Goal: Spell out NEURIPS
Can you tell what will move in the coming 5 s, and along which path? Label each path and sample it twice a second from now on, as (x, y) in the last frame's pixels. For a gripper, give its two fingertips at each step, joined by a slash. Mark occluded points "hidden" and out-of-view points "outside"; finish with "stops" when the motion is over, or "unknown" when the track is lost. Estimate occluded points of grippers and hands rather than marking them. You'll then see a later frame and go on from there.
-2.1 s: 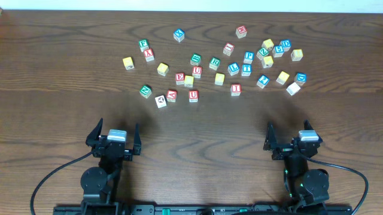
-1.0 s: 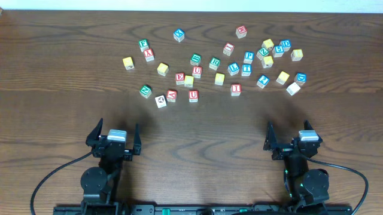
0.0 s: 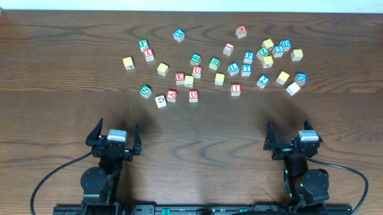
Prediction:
left gripper: (102, 118)/(137, 123) (102, 118)/(137, 123) (101, 117)/(137, 121) (99, 96)/(135, 99) (100, 73)/(135, 71) (108, 77)/(138, 64) (111, 81)/(136, 66) (130, 93)/(152, 78) (135, 93)/(157, 79) (136, 97)/(157, 83) (137, 99)/(158, 85)

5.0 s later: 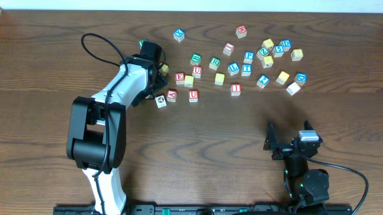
left gripper: (137, 99)/(158, 85) (137, 99)/(157, 85) (137, 99)/(157, 85) (137, 99)/(157, 86) (138, 98)/(156, 86) (139, 98)/(155, 87) (140, 96)/(153, 88) (140, 96)/(150, 91) (137, 101)/(147, 97) (134, 106)/(145, 103) (140, 112)/(151, 110)

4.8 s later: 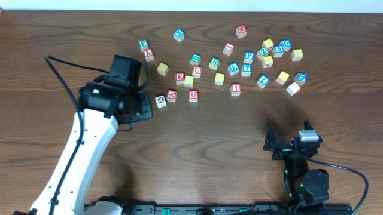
left gripper: (132, 109)/(144, 107) (151, 116)/(162, 115) (167, 123)/(177, 123) (169, 122)/(179, 122) (170, 119)/(180, 119) (170, 119)/(180, 119) (170, 119)/(180, 119) (170, 119)/(181, 119) (169, 119)/(181, 119) (168, 117)/(183, 117) (163, 108)/(182, 109)

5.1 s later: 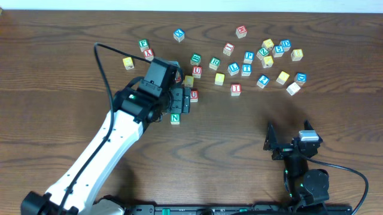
left gripper: (162, 106)/(181, 107) (162, 106)/(181, 107) (168, 92)/(187, 93) (174, 79)/(193, 80) (166, 69)/(183, 69) (170, 72)/(186, 72) (172, 72)/(187, 72) (173, 72)/(187, 72) (174, 73)/(188, 73) stops

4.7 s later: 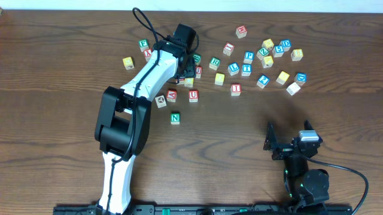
yellow letter block: (189, 81) (189, 82) (189, 83) (189, 88) (189, 91) stops
left gripper: (177, 73)/(190, 73) (176, 75)/(190, 75) (176, 76)/(189, 76) (176, 80)/(188, 80) (175, 82)/(187, 82) (175, 81)/(187, 81) (176, 80)/(186, 80) (176, 79)/(186, 79) (172, 78)/(182, 78) (163, 86)/(174, 87) (171, 118)/(182, 120)

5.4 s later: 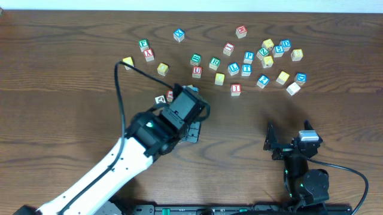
left gripper: (180, 131)/(190, 134) (189, 127)/(199, 128) (191, 126)/(201, 126) (190, 128)/(200, 128) (192, 128)/(202, 128) (188, 124)/(198, 124) (186, 122)/(196, 122) stops

